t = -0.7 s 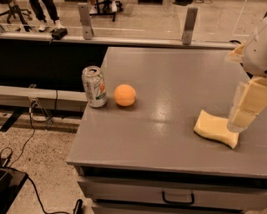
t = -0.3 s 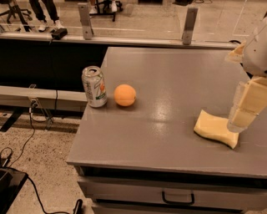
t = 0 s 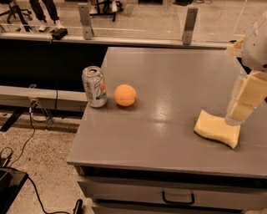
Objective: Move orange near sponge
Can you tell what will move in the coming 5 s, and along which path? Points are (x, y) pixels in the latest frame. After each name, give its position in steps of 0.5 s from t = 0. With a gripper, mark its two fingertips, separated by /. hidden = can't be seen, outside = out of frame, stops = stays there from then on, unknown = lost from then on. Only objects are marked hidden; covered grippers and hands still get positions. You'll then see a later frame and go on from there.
robot gripper: (232, 122)/(227, 52) (213, 102)/(214, 36) (189, 92)/(190, 33) (168, 98)/(172, 42) (151, 104)/(159, 52) (143, 106)/(154, 57) (138, 109)/(150, 61) (134, 112)/(145, 64) (130, 115)/(141, 68) (125, 116)/(136, 75) (122, 112)/(129, 84)

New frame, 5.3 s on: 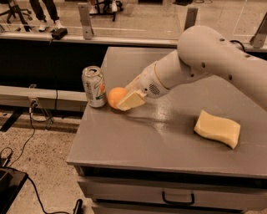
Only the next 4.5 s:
orange fruit: (119, 98) (122, 95) (133, 92) (156, 89) (175, 89) (184, 93) (187, 100) (186, 107) (189, 109) (189, 109)
robot gripper: (120, 107)/(124, 90) (123, 104)/(127, 87) (135, 101)/(139, 83) (158, 99)/(162, 80) (178, 98)/(181, 79) (188, 102)/(189, 83) (191, 109)/(191, 89) (191, 116)/(189, 96) (195, 128)/(191, 90) (199, 130)/(194, 80)

